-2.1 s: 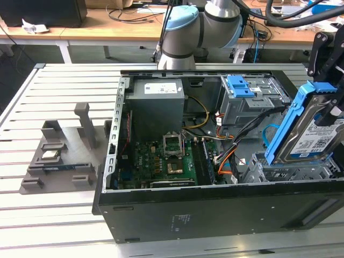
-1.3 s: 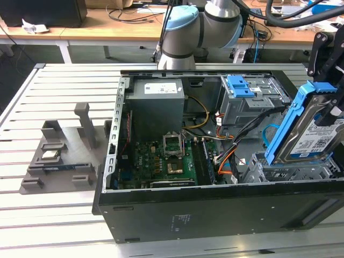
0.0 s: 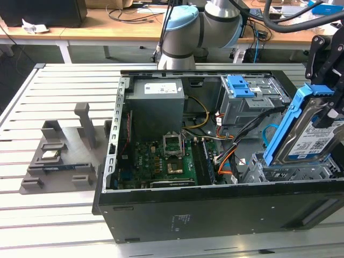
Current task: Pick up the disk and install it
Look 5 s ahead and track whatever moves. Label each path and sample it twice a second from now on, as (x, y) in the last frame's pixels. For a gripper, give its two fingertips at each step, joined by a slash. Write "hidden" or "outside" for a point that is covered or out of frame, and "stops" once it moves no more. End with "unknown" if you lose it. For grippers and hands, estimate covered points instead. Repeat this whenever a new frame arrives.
hard disk in blue caddy: (310, 128) (307, 127) (304, 127) (301, 127) (300, 130) (298, 132) (297, 135) (295, 137) (290, 146) (276, 175) (276, 175)
gripper: (312, 111)/(322, 124) (307, 109)/(317, 121) (304, 109)/(313, 121) (301, 111)/(310, 123) (299, 115)/(308, 126) (297, 118)/(305, 129) (296, 120)/(304, 132) (295, 121)/(303, 133) (294, 123)/(302, 134) (293, 124)/(301, 135) (296, 130)/(297, 130)

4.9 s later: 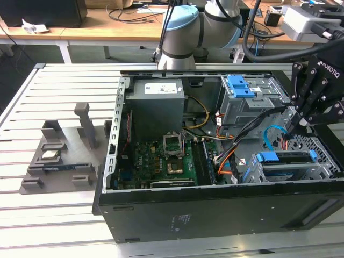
gripper: (296, 130)/(297, 130) (296, 130)/(296, 131) (296, 130)/(296, 131) (296, 131)/(296, 131) (300, 128)/(300, 128) (303, 128)/(303, 128) (302, 127)/(302, 128) (304, 126)/(304, 126) (304, 126)/(305, 127) (301, 122)/(308, 131) (300, 121)/(308, 130)

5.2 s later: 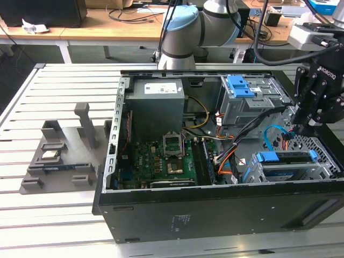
multicolored power cable: (288, 138) (288, 138) (287, 138) (287, 138) (287, 138) (290, 142) (291, 144) stops
gripper: (299, 123)/(306, 131) (298, 125)/(305, 134) (298, 126)/(304, 134) (300, 129)/(302, 131) (300, 130)/(302, 133) (304, 139)/(306, 142) (305, 145)/(307, 148) (304, 146)/(306, 149) stops

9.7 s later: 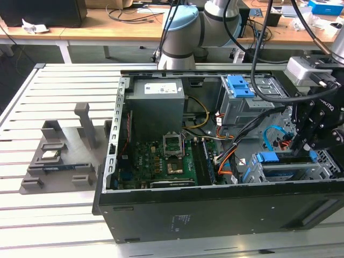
gripper: (298, 149)/(301, 153) (300, 145)/(304, 151) (305, 141)/(307, 143) (312, 134)/(312, 135) (313, 133)/(313, 133) (313, 133)/(313, 133) (310, 129)/(317, 137) (304, 128)/(313, 138) (298, 129)/(307, 140) (294, 131)/(303, 141) (290, 132)/(299, 143)

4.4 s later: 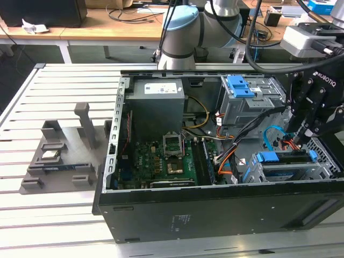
gripper: (294, 131)/(303, 141) (290, 132)/(300, 142) (290, 133)/(299, 143) (292, 136)/(296, 140) (294, 138)/(294, 138) (295, 145)/(295, 145) (293, 147)/(293, 147) (293, 149)/(293, 150) (293, 151)/(294, 151) stops

